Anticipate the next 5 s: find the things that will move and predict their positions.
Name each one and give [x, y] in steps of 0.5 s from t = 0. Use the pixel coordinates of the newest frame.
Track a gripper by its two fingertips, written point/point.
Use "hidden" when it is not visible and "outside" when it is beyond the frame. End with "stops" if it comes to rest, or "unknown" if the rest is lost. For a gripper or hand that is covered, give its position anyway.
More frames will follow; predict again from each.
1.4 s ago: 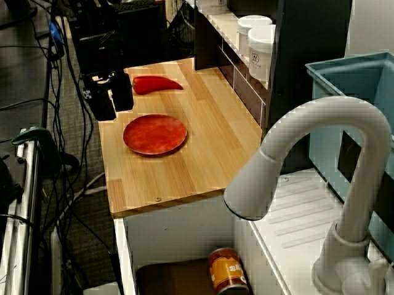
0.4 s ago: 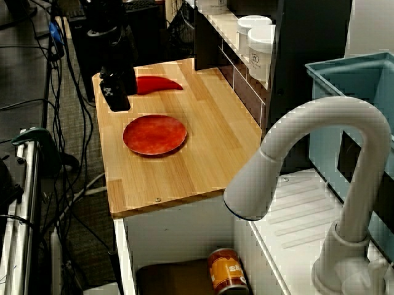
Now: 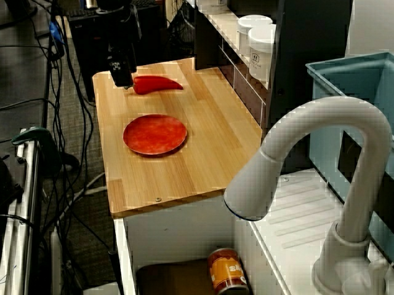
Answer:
red chili pepper: [154, 85] [154, 85] [154, 85] [154, 85] [154, 85] [154, 85] [154, 85] [154, 85] [154, 85] [150, 87] [146, 90]
black robot gripper: [124, 85]/[129, 71] [135, 81]/[139, 68] [146, 78]/[150, 64] [152, 75]/[155, 61] [139, 80]/[142, 66] [141, 79]/[143, 65] [145, 77]/[147, 64] [150, 82]/[151, 68] [155, 87]/[155, 73] [151, 89]/[151, 77] [147, 91]/[147, 81]

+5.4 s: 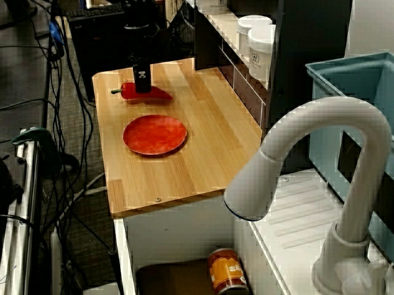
red chili pepper: [142, 92] [133, 98] [137, 110] [140, 117] [141, 120] [143, 124] [144, 127] stops
black robot gripper: [143, 92]/[144, 85] [132, 98]/[137, 90] [135, 110]/[144, 103] [138, 118]/[149, 110] [132, 117]/[144, 110] [124, 115]/[137, 108] [116, 113]/[129, 107] [127, 121]/[135, 105] [138, 112]/[143, 95] [139, 121]/[145, 104] [140, 127]/[147, 111]

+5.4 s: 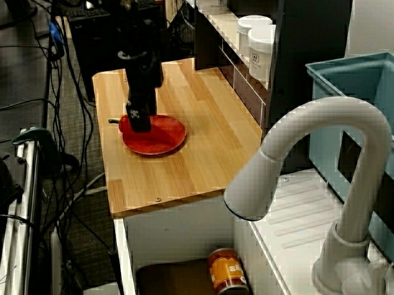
red chili pepper: [144, 130] [146, 132] [143, 128] [136, 114] [134, 88] [150, 80] [154, 84] [155, 87] [148, 90] stops
black robot gripper: [142, 131]/[149, 114] [147, 141]/[153, 124] [146, 136]/[151, 123] [137, 119]/[143, 109] [135, 95]/[140, 84] [153, 85]/[155, 75] [156, 83]/[158, 71] [159, 83]/[162, 69] [160, 87]/[162, 73] [152, 86]/[156, 75] [148, 87]/[157, 78]

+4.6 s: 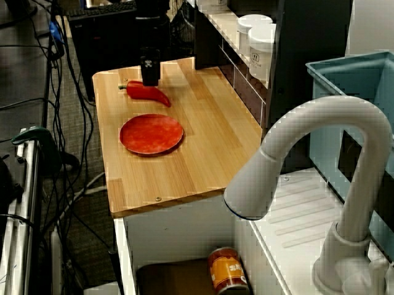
black robot gripper: [150, 85]/[155, 76] [148, 88]/[158, 78] [143, 86]/[157, 73] [139, 87]/[152, 72] [135, 84]/[149, 70] [137, 88]/[149, 73] [146, 96]/[156, 80] [150, 98]/[159, 84] [150, 96]/[158, 85] [150, 96]/[157, 87] [147, 98]/[156, 90]

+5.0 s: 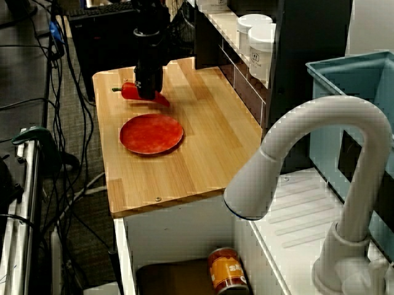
red chili pepper: [143, 94] [144, 101] [138, 116] [144, 118] [150, 119] [156, 121] stops
black robot gripper: [147, 98]/[156, 90] [147, 106]/[158, 98] [141, 122]/[154, 112] [142, 122]/[155, 110] [143, 122]/[156, 108] [144, 122]/[157, 106] [147, 121]/[160, 105] [152, 121]/[163, 104] [156, 120]/[166, 104] [156, 123]/[166, 106] [159, 126]/[167, 110]

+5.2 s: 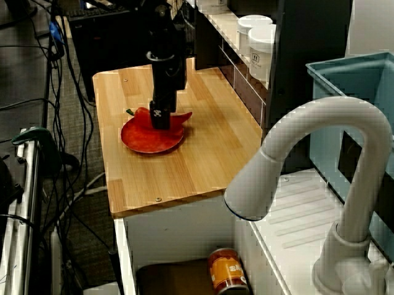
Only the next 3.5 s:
red chili pepper: [158, 120] [152, 113] [145, 106] [141, 98] [143, 88] [144, 77] [144, 84] [143, 92]
red plate: [152, 133] [145, 134] [139, 136] [134, 136] stops
black robot gripper: [161, 128]/[169, 112] [156, 123]/[165, 108] [152, 119]/[160, 104] [148, 112]/[157, 99] [151, 100]/[158, 88] [154, 88]/[158, 78] [155, 87]/[159, 75] [156, 89]/[159, 74]

